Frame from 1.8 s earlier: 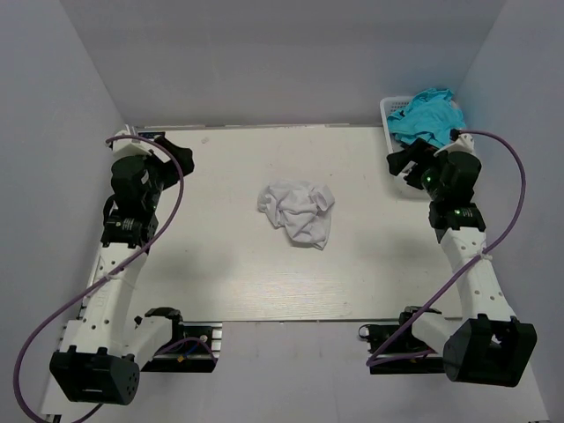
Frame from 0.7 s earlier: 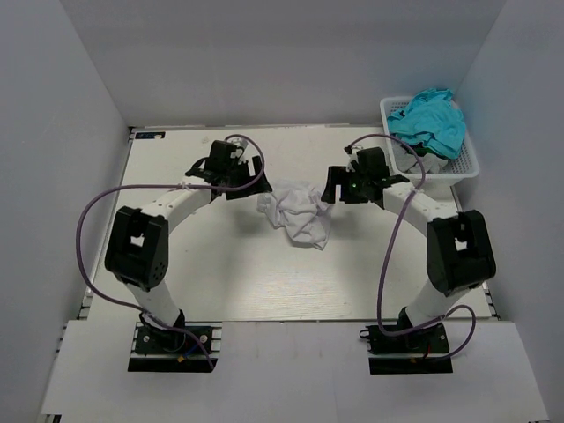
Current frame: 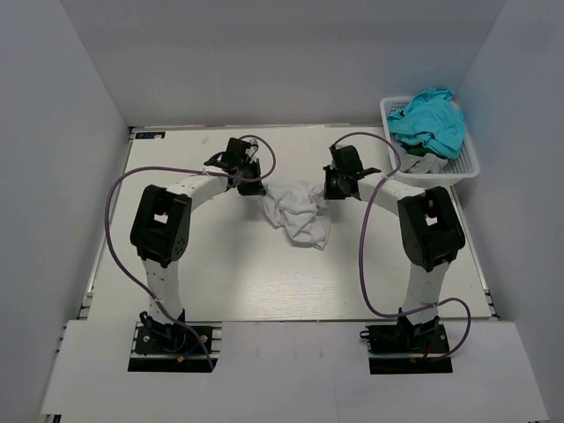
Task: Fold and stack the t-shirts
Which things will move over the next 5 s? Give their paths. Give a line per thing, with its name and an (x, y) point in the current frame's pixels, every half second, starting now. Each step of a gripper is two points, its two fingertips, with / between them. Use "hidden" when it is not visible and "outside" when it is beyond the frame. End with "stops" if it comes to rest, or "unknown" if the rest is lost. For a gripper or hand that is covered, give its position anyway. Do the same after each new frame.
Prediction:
white t-shirt: (298, 210) (294, 172) (282, 186) (281, 198) (279, 205) (280, 190) stops
robot's left gripper: (264, 192)/(264, 192) (247, 142)/(247, 142) (187, 148)/(187, 148) (186, 164)/(186, 164) (221, 174)/(221, 174) (208, 170)/(230, 159) (201, 190)/(226, 179) (218, 207)/(240, 201) (219, 208)/(229, 205) (224, 205)/(228, 204) (218, 195)/(218, 195)
robot's right gripper: (326, 195)/(326, 195) (354, 144)/(354, 144) (404, 138)/(404, 138) (408, 145)/(408, 145) (363, 161)/(363, 161) (346, 145)/(371, 148) (341, 178)/(367, 180) (321, 217)/(345, 219) (312, 235)/(334, 236) (310, 231)/(326, 232) (323, 224)/(323, 224)

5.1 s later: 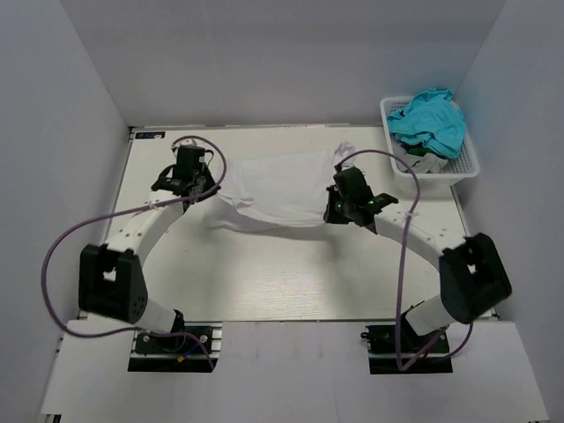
white t-shirt: (279, 188) (269, 196) (275, 165) (293, 171) (281, 213) (273, 238) (272, 241) (271, 241) (271, 235) (278, 210) (283, 205)
robot's left gripper: (214, 189)/(214, 189) (201, 173)/(201, 173) (168, 100)/(168, 100) (102, 100)/(102, 100) (139, 90)/(139, 90) (214, 148)/(222, 142) (210, 159)/(232, 146) (208, 236)/(230, 222) (203, 258)/(225, 241) (205, 199)/(227, 187) (257, 157)/(276, 149)
robot's right gripper: (326, 217)/(326, 217) (350, 190)/(350, 190) (394, 98)/(394, 98) (469, 85)/(469, 85) (415, 93)/(415, 93) (329, 148)/(333, 148) (319, 155)/(343, 156) (319, 226)/(342, 225) (317, 238)/(340, 239) (320, 243)/(344, 240) (275, 282)/(287, 264)

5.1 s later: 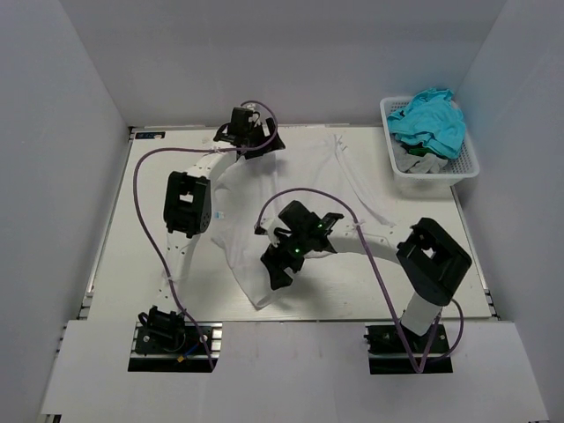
white t-shirt: (284, 208) (284, 210) (284, 211) (269, 220) (263, 220) stops
robot's left gripper: (263, 153)/(283, 146) (241, 158)/(266, 152) (242, 235)/(267, 228) (206, 243)/(231, 232) (201, 210)/(227, 200) (211, 212)/(234, 202) (207, 214)/(231, 204) (205, 211)/(230, 203) (204, 198)/(229, 191) (194, 177)/(217, 168) (189, 178)/(211, 169)
robot's right gripper: (271, 286)/(281, 267) (301, 227)/(326, 218) (323, 210)/(348, 204) (340, 206)/(365, 199) (326, 208)/(350, 200) (324, 209)/(347, 201) (349, 203)/(374, 202) (372, 204)/(398, 207) (317, 162)/(341, 158) (314, 156)/(336, 152) (328, 147)/(350, 148)

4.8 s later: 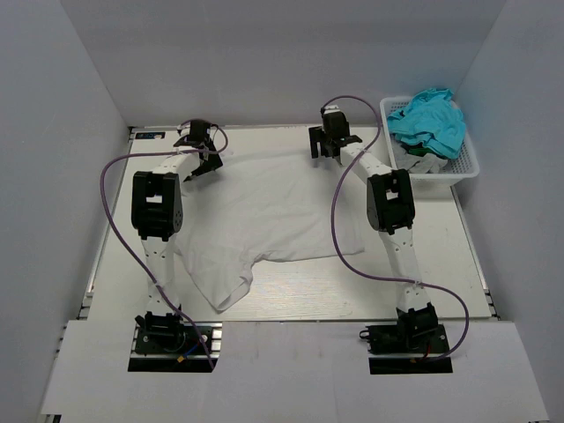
white t-shirt: (261, 219) (261, 213) (260, 206) (260, 200) (260, 193) (262, 181) stops
robot's left gripper: (190, 179)/(212, 169) (188, 176)/(210, 168) (200, 157)/(222, 152) (195, 185)/(219, 175) (202, 225)/(224, 213) (207, 198)/(229, 187) (202, 200)/(226, 188) (235, 223)/(258, 213) (243, 233)/(267, 226) (255, 229)/(281, 226) (267, 228)/(293, 230)
robot's right gripper: (319, 152)/(341, 148) (346, 139)/(367, 144) (326, 150)/(348, 149) (319, 184)/(343, 182) (316, 218)/(340, 217) (322, 193)/(346, 194) (325, 186)/(350, 184) (321, 207)/(344, 206) (319, 214)/(342, 215) stops

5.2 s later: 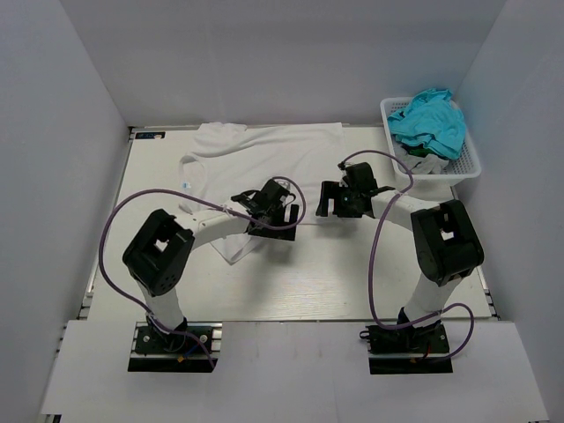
white t-shirt: (264, 182) (266, 184) (266, 185) (266, 185) (266, 186) (270, 192) (276, 205) (281, 207) (282, 200) (280, 190) (279, 184)
robot's left gripper: (267, 235)/(293, 238) (256, 235)/(283, 239) (214, 280)/(243, 270) (217, 273)/(236, 261) (228, 271)/(228, 271) (224, 274)/(224, 274) (223, 280)/(223, 280) (237, 259)/(237, 259) (229, 202)/(229, 202) (226, 168)/(226, 168) (221, 153)/(221, 153)
robot's right gripper: (317, 213)/(339, 214) (319, 205)/(343, 206) (340, 201)/(366, 207) (350, 202)/(376, 210) (358, 208)/(382, 217) (353, 220)/(366, 226) (369, 249)/(369, 249) (368, 254)/(368, 254) (362, 216)/(362, 216) (365, 191)/(365, 191) (372, 196)/(372, 196)

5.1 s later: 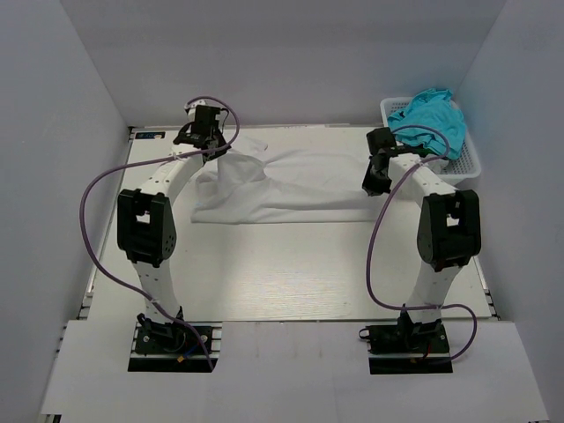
white t-shirt: (279, 183) (279, 182) (279, 182) (278, 186) (274, 230) stops
robot's left gripper: (220, 150)/(220, 150) (216, 152)/(238, 142) (207, 179)/(231, 167) (213, 211)/(235, 198) (197, 256)/(220, 240) (192, 206)/(216, 188) (194, 190)/(217, 176) (207, 182)/(224, 174) (214, 175)/(226, 171) (221, 172)/(221, 172) (221, 173)/(221, 173)
robot's right gripper: (372, 194)/(372, 194) (356, 180)/(378, 187) (341, 189)/(365, 196) (336, 205)/(359, 211) (336, 253)/(360, 257) (315, 254)/(338, 254) (302, 213)/(326, 215) (323, 199)/(349, 202) (345, 189)/(370, 193) (350, 188)/(375, 192) (356, 188)/(364, 190)

